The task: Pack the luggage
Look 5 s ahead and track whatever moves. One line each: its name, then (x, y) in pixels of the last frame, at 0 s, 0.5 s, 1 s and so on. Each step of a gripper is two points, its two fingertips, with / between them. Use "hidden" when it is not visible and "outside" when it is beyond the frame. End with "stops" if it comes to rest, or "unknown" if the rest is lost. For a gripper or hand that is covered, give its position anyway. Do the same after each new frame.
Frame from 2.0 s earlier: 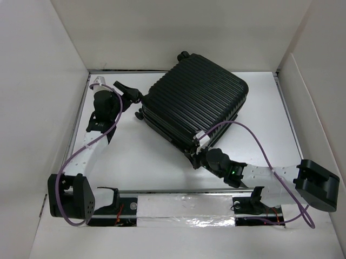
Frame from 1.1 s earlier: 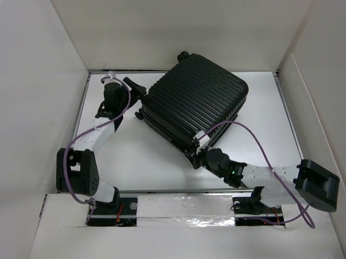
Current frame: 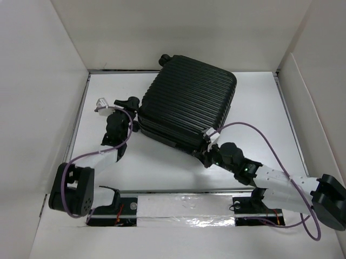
black ribbed wheeled suitcase: (187, 103) (207, 108) (209, 108) (212, 108) (215, 106) (216, 106) stops
robot's left gripper: (132, 105)/(137, 99) (159, 123)/(165, 120) (153, 135)/(157, 132) (189, 146)/(190, 146) (186, 147)/(192, 149) (161, 137)/(171, 137) (178, 132)/(186, 135) (182, 126)/(186, 127) (184, 128)/(189, 129) (182, 131)/(187, 132) (178, 136)/(183, 137)
robot's right gripper: (194, 152)/(194, 152) (182, 151)/(182, 151) (158, 154)/(158, 154) (192, 157)/(192, 157) (198, 153)/(198, 153) (199, 153)/(199, 153) (198, 154)/(198, 154) (185, 150)/(185, 150) (175, 158)/(183, 151) (186, 158)/(198, 149) (189, 153)/(202, 143)

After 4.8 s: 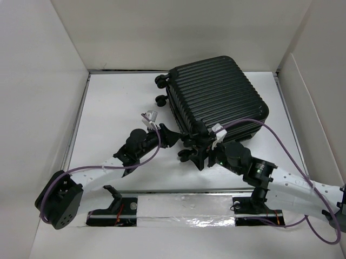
robot's left gripper: (175, 133)/(181, 134) (180, 137)/(185, 138) (183, 138)/(188, 140) (183, 139)/(188, 140) (183, 139)/(188, 140) (183, 139)/(188, 140) (184, 138)/(188, 140) (184, 138)/(188, 140) (184, 142)/(187, 142) (190, 149)/(196, 150) (190, 154)/(196, 153)
robot's right gripper: (189, 155)/(201, 145) (184, 151)/(197, 141) (182, 148)/(196, 137) (183, 144)/(198, 134) (182, 134)/(196, 125) (180, 134)/(195, 125) (183, 134)/(196, 126) (184, 133)/(196, 126) (183, 131)/(194, 125) (182, 130)/(191, 124) (182, 130)/(191, 124)

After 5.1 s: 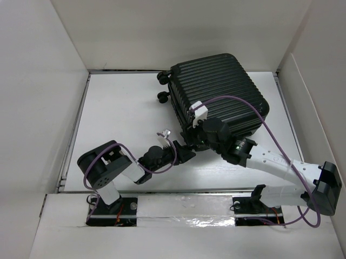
black ribbed wheeled suitcase: (217, 100) (217, 100) (219, 99) (219, 99) (215, 102) (212, 104) (211, 106) (211, 107) (210, 110) stops
robot's left gripper: (190, 154)/(195, 153) (192, 143)/(196, 143) (195, 140)/(199, 140) (196, 139)/(201, 139) (189, 142)/(194, 141) (186, 145)/(191, 144) (189, 149)/(193, 149) (193, 149)/(194, 150) (186, 150)/(187, 150) (175, 143)/(177, 143) (188, 151)/(196, 155)
robot's right gripper: (182, 130)/(191, 124) (182, 129)/(191, 123) (184, 129)/(194, 123) (185, 131)/(194, 125) (176, 135)/(184, 128) (173, 140)/(179, 131) (174, 143)/(180, 134) (176, 145)/(182, 136) (177, 151)/(183, 142) (180, 153)/(186, 144) (181, 152)/(186, 142)

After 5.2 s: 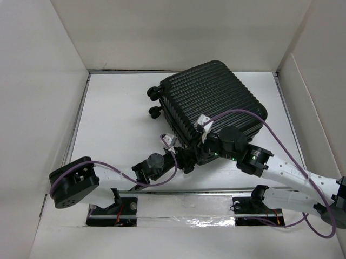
black ribbed wheeled suitcase: (211, 111) (208, 115) (205, 117) (205, 117) (206, 116) (208, 116) (209, 116) (209, 116) (211, 115) (213, 113) (214, 113)
robot's left gripper: (190, 151)/(197, 155) (181, 155)/(189, 157) (162, 153)/(176, 154) (171, 167)/(176, 168) (176, 147)/(180, 148) (181, 147)/(185, 149) (180, 147)/(184, 149) (176, 146)/(179, 148) (173, 144)/(176, 145) (171, 142)/(175, 144) (174, 132)/(180, 132)
robot's right gripper: (181, 151)/(186, 142) (173, 153)/(176, 146) (172, 143)/(172, 143) (178, 137)/(178, 137) (187, 149)/(189, 144) (187, 157)/(191, 147) (180, 167)/(185, 152) (184, 168)/(188, 151) (185, 154)/(185, 154) (176, 124)/(180, 119) (244, 108)/(263, 112)

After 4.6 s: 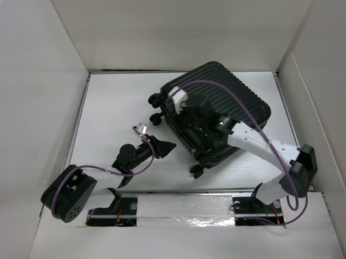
black ribbed wheeled suitcase: (214, 113) (214, 113) (208, 103) (205, 99) stops
robot's left gripper: (171, 142)/(175, 144) (174, 131)/(180, 130) (164, 106)/(170, 103) (159, 106)/(164, 103) (172, 139)/(173, 139) (182, 149)/(182, 150) (185, 143)/(186, 144) (183, 141)/(184, 141) (181, 139)/(182, 139) (180, 137)/(180, 138) (179, 136)/(180, 137)
robot's right gripper: (176, 119)/(184, 110) (251, 109)/(270, 115) (238, 108)/(253, 112) (213, 123)/(226, 120) (200, 129)/(200, 129) (193, 128)/(194, 126) (184, 134)/(186, 130) (180, 138)/(184, 127) (178, 135)/(180, 125) (172, 133)/(174, 124) (172, 129)/(173, 123)

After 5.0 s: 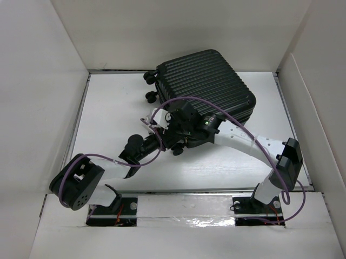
robot's left gripper: (179, 136)/(180, 137) (179, 136)/(180, 136) (176, 137)/(177, 137) (179, 149)/(182, 149) (182, 141)/(187, 142) (185, 140)/(190, 141) (183, 138)/(188, 139) (182, 137)/(192, 141) (187, 139)/(192, 141) (185, 139)/(186, 140) (189, 145)/(191, 146)
robot's right gripper: (172, 129)/(173, 123) (173, 126)/(174, 122) (173, 124)/(175, 120) (174, 122)/(177, 119) (174, 121)/(177, 118) (174, 122)/(177, 119) (173, 124)/(176, 121) (176, 126)/(179, 123) (178, 127)/(181, 124) (178, 129)/(178, 129) (178, 130)/(178, 130)

